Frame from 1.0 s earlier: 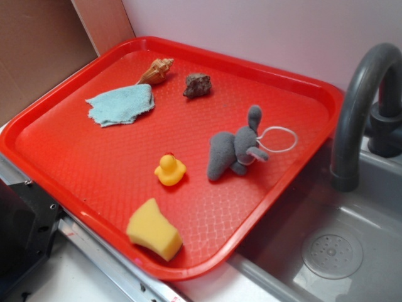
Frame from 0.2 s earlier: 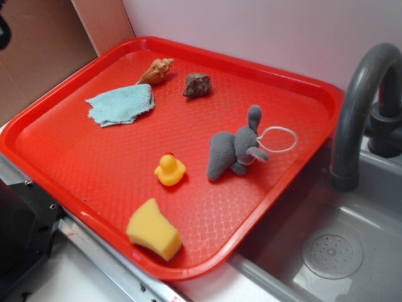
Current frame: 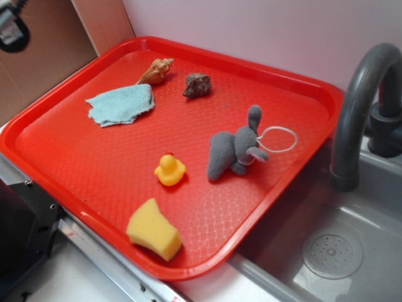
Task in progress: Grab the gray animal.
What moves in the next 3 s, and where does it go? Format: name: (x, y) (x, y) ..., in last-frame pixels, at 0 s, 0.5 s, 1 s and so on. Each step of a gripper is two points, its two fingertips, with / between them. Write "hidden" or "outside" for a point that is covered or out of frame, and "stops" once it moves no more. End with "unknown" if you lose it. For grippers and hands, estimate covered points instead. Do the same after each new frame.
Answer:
gray plush rabbit: (236, 148) (236, 148) (236, 148) (236, 148) (232, 145) (224, 136) (215, 127)
robot's right gripper: (9, 12)/(27, 34) (93, 24)/(101, 54) (168, 53)/(171, 90) (220, 95)/(220, 132) (236, 129)/(234, 168) (233, 140)/(233, 175) (204, 117)/(212, 142)

